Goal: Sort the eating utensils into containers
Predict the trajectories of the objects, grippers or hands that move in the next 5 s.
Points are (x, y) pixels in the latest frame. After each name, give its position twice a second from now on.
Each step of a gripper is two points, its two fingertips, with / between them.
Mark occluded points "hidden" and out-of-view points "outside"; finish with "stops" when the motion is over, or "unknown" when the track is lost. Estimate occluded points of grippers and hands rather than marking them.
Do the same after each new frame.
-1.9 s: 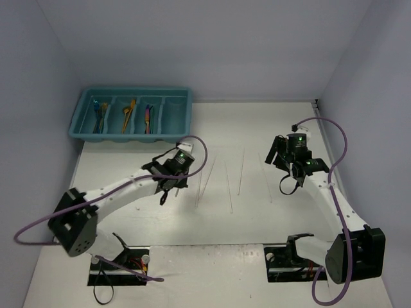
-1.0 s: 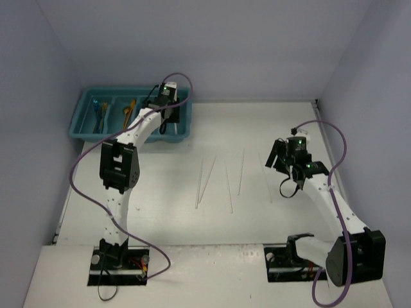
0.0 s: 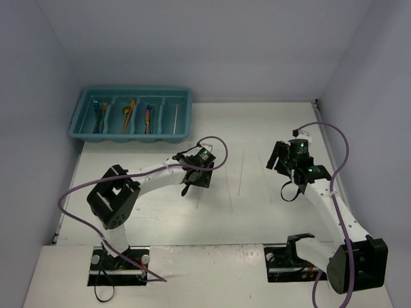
white chopstick: (200, 183) (198, 183) (197, 184) (195, 185) (194, 185) (195, 184) (209, 168) (182, 122) hidden (175, 119) (175, 119)
white chopstick: (207, 178) (203, 175) (201, 174) stops
robot's left gripper: (191, 180)/(204, 183) (196, 181)/(203, 183) (192, 184)/(198, 185) (188, 186)/(195, 187) (187, 200)/(192, 201) (193, 202)/(196, 203) (207, 185)/(209, 186) (171, 123)/(173, 124) (164, 128)/(173, 129) (193, 166)/(202, 170) (194, 181)/(203, 184)

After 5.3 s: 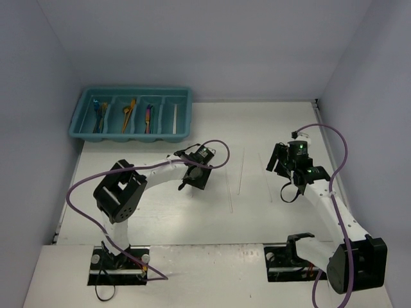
white chopstick: (199, 173) (200, 170) (186, 142) (169, 112) (177, 118) stops
white chopstick: (229, 187) (229, 187) (229, 187) (229, 187) (229, 187) (229, 187) (229, 187) (228, 187) (210, 180) (184, 139) (167, 106)
robot's left gripper: (193, 184)/(201, 187) (196, 185)/(198, 186) (176, 127)/(178, 127) (165, 127)/(172, 127) (194, 144)/(203, 145) (215, 188)/(224, 189) (223, 193)/(232, 194) (222, 193)/(228, 193) (208, 189)/(210, 189) (174, 131)/(177, 132) (168, 115)/(170, 116)

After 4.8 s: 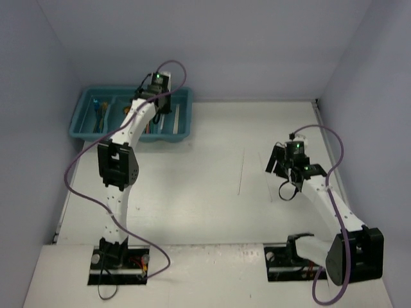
white chopstick: (165, 101) (172, 115) (173, 120) (173, 119) (173, 119) (173, 119) (173, 119) (173, 119) hidden (173, 119) (173, 119)
white chopstick: (265, 178) (265, 178) (265, 178) (263, 177) (259, 171) (236, 147) (228, 143) (217, 138) (179, 115) (175, 118) (175, 119)
robot's left gripper: (165, 113)/(167, 113) (168, 115)/(175, 116) (156, 115)/(166, 115) (156, 168)/(167, 169) (173, 177)/(183, 178) (218, 170)/(227, 172) (228, 163)/(233, 165) (219, 163)/(222, 163) (173, 127)/(175, 127) (164, 123)/(175, 124) (141, 124)/(163, 125)
robot's right gripper: (269, 168)/(284, 173) (268, 172)/(283, 177) (263, 179)/(277, 183) (260, 179)/(265, 180) (257, 170)/(258, 170) (234, 146)/(235, 146) (225, 145)/(227, 145) (223, 146)/(234, 149) (250, 147)/(263, 152) (250, 158)/(264, 162) (241, 162)/(255, 164)

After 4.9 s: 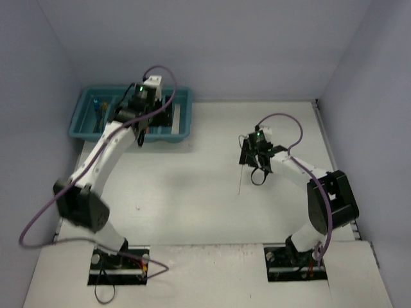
white chopstick: (241, 171) (241, 171) (241, 169) (237, 166) (229, 156) (219, 146) (196, 129) (177, 111) (177, 118) stops
robot's left gripper: (148, 120)/(168, 121) (125, 160)/(151, 160) (132, 170)/(156, 170) (165, 171)/(187, 174) (202, 166)/(223, 170) (216, 163)/(226, 164) (210, 159)/(212, 159) (175, 125)/(177, 125) (163, 122)/(180, 124) (109, 115)/(140, 114) (65, 177)/(100, 170)
robot's right gripper: (243, 161)/(257, 164) (243, 166)/(249, 167) (241, 163)/(243, 164) (231, 157)/(233, 157) (222, 142)/(224, 142) (220, 142)/(222, 142) (220, 141)/(231, 144) (253, 142)/(268, 145) (257, 149)/(275, 152) (268, 140)/(293, 145) (292, 137)/(323, 142)

